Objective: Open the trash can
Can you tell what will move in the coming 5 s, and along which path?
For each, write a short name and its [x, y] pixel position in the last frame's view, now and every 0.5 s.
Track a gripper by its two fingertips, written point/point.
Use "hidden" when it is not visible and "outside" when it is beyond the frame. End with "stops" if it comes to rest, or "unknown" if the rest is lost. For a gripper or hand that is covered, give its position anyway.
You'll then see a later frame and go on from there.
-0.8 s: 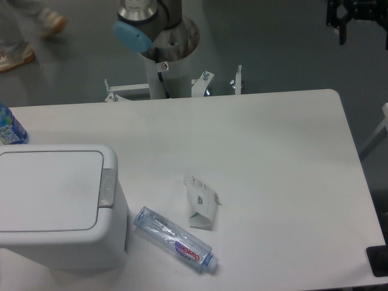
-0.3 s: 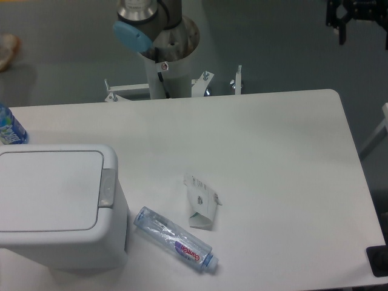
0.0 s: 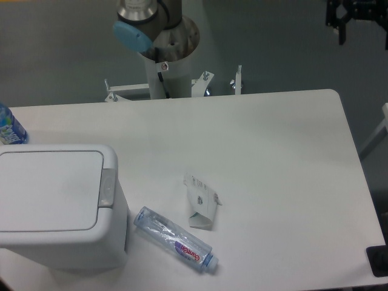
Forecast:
gripper: outside/[346, 42] outside/[345, 42] outside/[346, 43] outside/[341, 52] [386, 59]/[337, 63] [366, 93]/[318, 101] [347, 114]/[302, 124] [323, 128]/[279, 137] [272, 150]/[227, 156] [247, 156]/[202, 161] [214, 170]/[167, 173]

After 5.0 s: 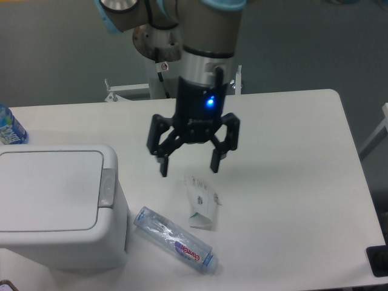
white trash can lid: [48, 191] [48, 191] [48, 191] [48, 191] [38, 186] [3, 172] [4, 181] stops
gripper: [214, 170]/[167, 173] [184, 180]/[137, 182] [163, 187]/[117, 188] [161, 188]/[114, 189] [159, 190]/[113, 190] [159, 190]/[113, 191] [167, 188]/[117, 189] [270, 161]/[220, 171] [340, 132]/[288, 139] outside/[342, 105] outside/[343, 87]

